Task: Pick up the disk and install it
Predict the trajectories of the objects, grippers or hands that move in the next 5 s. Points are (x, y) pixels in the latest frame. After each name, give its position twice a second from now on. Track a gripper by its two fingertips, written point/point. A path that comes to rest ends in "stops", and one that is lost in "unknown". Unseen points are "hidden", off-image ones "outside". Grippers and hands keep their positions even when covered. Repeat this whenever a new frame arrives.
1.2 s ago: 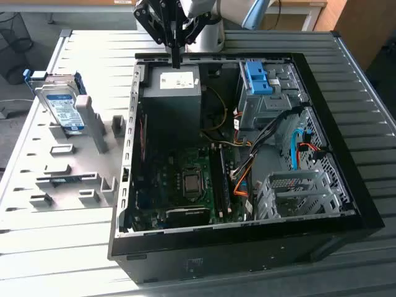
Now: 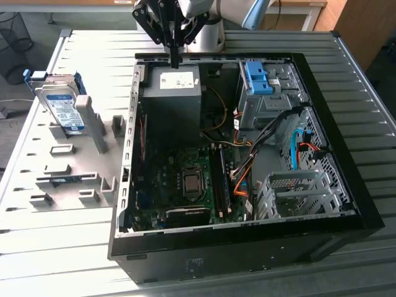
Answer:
gripper: (167, 103)/(166, 103) (166, 103)/(166, 103) (166, 103)/(165, 103) (165, 103)/(164, 103) (164, 103)/(163, 103) (163, 103)/(162, 103) (162, 103)/(161, 103) (160, 103)/(159, 103) (158, 103)/(157, 103) (156, 103)/(155, 103) (154, 103)/(153, 103)

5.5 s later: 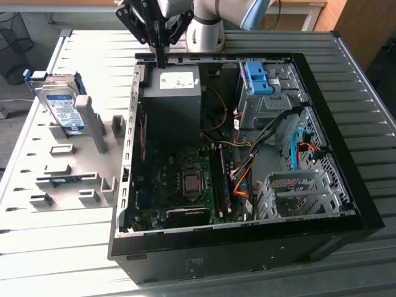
gripper: (152, 103)/(151, 103) (150, 103)/(150, 103) (148, 103)/(148, 103) (147, 103)/(146, 103) (145, 103)/(144, 103) (143, 103)/(143, 103) (141, 103)/(141, 103) (139, 103)/(139, 103) (138, 103)/(137, 103) (136, 103)/(135, 103) (134, 103)/(134, 103)

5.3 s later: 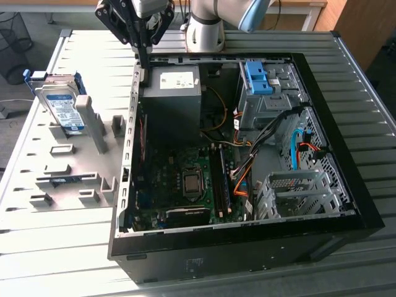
gripper: (133, 103)/(133, 103) (131, 103)/(131, 103) (130, 103)/(129, 103) (128, 103)/(128, 103) (126, 103)/(126, 103) (124, 103)/(124, 103) (122, 103)/(122, 103) (120, 103)/(120, 103) (119, 103)/(118, 103) (117, 103)/(116, 103) (115, 103)/(114, 103)

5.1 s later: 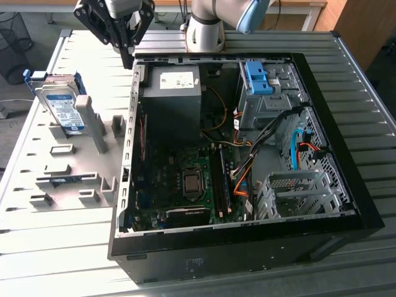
gripper: (114, 103)/(114, 103) (112, 103)/(111, 103) (109, 103)/(109, 103) (106, 103)/(105, 103) (96, 102)/(95, 102) (85, 100)/(85, 100) (78, 98)/(77, 98) (72, 98)/(71, 98) (62, 99)/(62, 99) stops

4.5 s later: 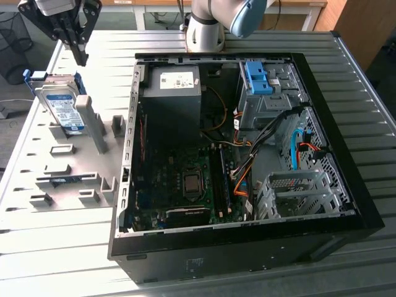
gripper: (61, 99)/(60, 99) (60, 99)/(59, 99) (56, 99)/(56, 99) (50, 99)/(49, 99) (41, 99)/(41, 99) (33, 99)/(32, 99) (23, 99)/(23, 99) (13, 98)/(13, 98) (4, 97)/(4, 97) (1, 97)/(1, 97) (0, 97)/outside

